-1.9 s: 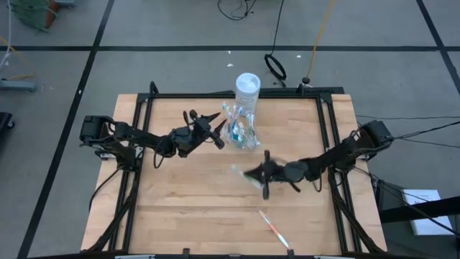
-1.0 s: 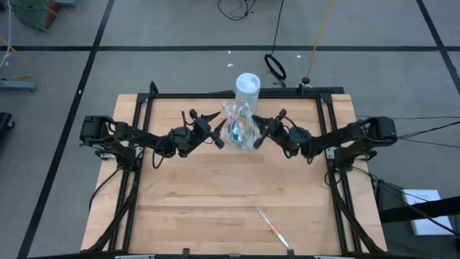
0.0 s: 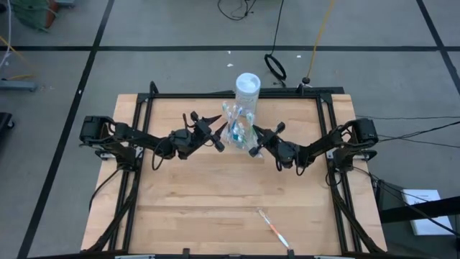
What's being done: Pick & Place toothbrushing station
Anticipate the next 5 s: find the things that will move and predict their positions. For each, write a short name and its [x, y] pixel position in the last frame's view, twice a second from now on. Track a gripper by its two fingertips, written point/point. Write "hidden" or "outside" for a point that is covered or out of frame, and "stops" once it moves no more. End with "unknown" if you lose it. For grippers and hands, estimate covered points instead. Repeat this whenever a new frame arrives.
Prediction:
blue toothbrush: [250, 140] [250, 141] [251, 142] [253, 142] [258, 141] [264, 149] [269, 171] [274, 178] [265, 153] [263, 149] [261, 146]
robot's left gripper: [222, 116]/[228, 123] [223, 117]/[228, 124] [223, 117]/[228, 124] [223, 117]/[228, 124] [222, 117]/[228, 124] [222, 117]/[228, 124] [223, 119]/[229, 126] [224, 122]/[230, 129] [226, 124]/[231, 132] [229, 130]/[233, 138] [233, 138]/[235, 147]
robot's right gripper: [253, 126]/[253, 126] [254, 130]/[254, 130] [253, 131]/[255, 129] [252, 127]/[258, 122] [259, 120]/[265, 115] [260, 124]/[267, 117] [261, 149]/[265, 141] [265, 158]/[269, 150] [266, 133]/[272, 127] [256, 125]/[261, 119] [257, 124]/[263, 119]

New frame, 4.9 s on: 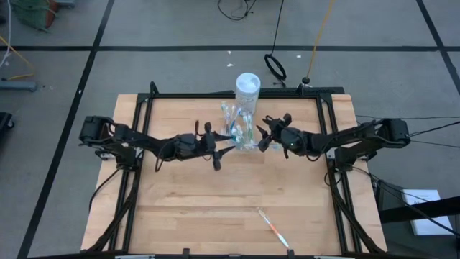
blue toothbrush: [262, 146] [261, 145] [259, 139] [249, 136] [245, 134] [242, 130] stops
robot's left gripper: [233, 138]/[235, 147] [237, 142]/[239, 150] [237, 142]/[239, 151] [237, 138]/[239, 147] [238, 141]/[240, 149] [238, 142]/[240, 150] stops
robot's right gripper: [257, 125]/[262, 120] [260, 124]/[263, 120] [256, 113]/[256, 113] [248, 117]/[248, 117] [244, 120]/[245, 118] [243, 114]/[248, 109] [241, 111]/[246, 106] [247, 107]/[253, 104] [249, 107]/[255, 103] [247, 105]/[252, 100] [247, 104]/[253, 99]

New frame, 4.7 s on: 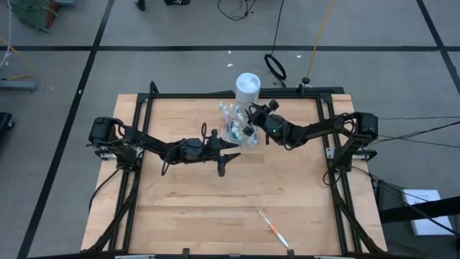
orange and white toothbrush: [274, 229] [274, 229] [274, 229] [274, 229] [274, 229] [274, 229] [273, 228] [272, 227] [267, 213] [251, 163] [251, 138]
robot's left gripper: [239, 146]/[240, 154] [239, 146]/[240, 154] [239, 146]/[240, 154] [238, 146]/[240, 154] [221, 126]/[225, 133] [224, 132]/[227, 140] [224, 136]/[228, 144] [225, 146]/[228, 155] [225, 150]/[227, 159] [226, 148]/[228, 157] [227, 146]/[229, 155]
robot's right gripper: [246, 109]/[251, 103] [247, 106]/[253, 100] [252, 99]/[258, 94] [254, 96]/[260, 91] [265, 107]/[272, 101] [267, 169]/[269, 162] [271, 214]/[272, 207] [262, 222]/[262, 216] [256, 209]/[256, 209] [249, 159]/[249, 159] [254, 134]/[254, 134]

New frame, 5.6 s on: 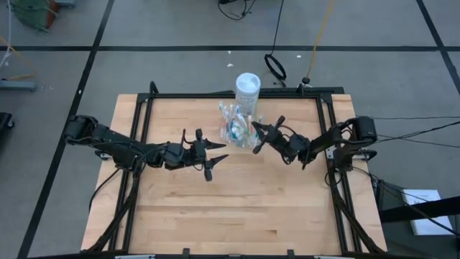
robot's left gripper: [227, 145]/[229, 155] [227, 145]/[229, 155] [227, 145]/[229, 155] [218, 144]/[220, 154] [194, 141]/[195, 151] [186, 149]/[185, 158] stops
robot's right gripper: [252, 121]/[252, 121] [255, 128]/[255, 128] [255, 131]/[259, 127] [261, 152]/[266, 143] [285, 182]/[283, 175] [291, 176]/[290, 173] [286, 170]/[286, 170] stops

